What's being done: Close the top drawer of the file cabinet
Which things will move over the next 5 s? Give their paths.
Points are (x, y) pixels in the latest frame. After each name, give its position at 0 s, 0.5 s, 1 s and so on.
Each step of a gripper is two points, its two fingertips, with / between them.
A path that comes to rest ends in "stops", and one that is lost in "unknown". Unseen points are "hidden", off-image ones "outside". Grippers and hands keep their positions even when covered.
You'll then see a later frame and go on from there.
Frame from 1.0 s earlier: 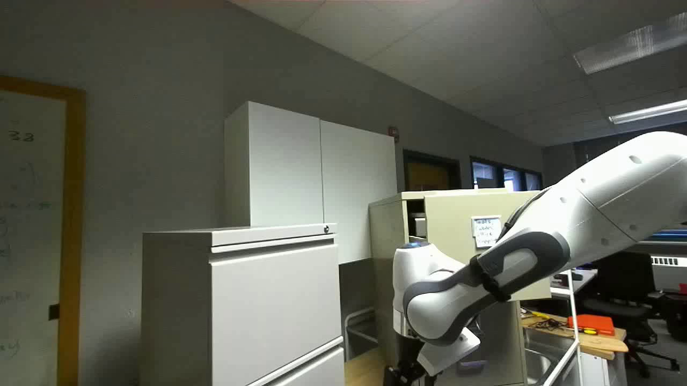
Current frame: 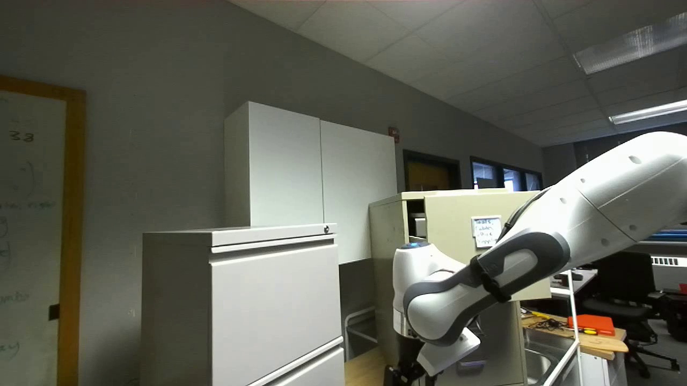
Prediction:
beige file cabinet drawer: (481, 248) (481, 248) (481, 248) (481, 248) (480, 248) (480, 248) (479, 248) (475, 247) (471, 246) (466, 244) (462, 243)
gripper: outside (428, 370)/(397, 383) (427, 338)/(408, 341) (434, 303)/(433, 303) (439, 268)/(439, 267) (446, 256)/(446, 256) (453, 252)/(452, 252) (445, 254)/(445, 254) (435, 255)/(435, 255) (427, 259)/(426, 259) (421, 263)/(421, 263)

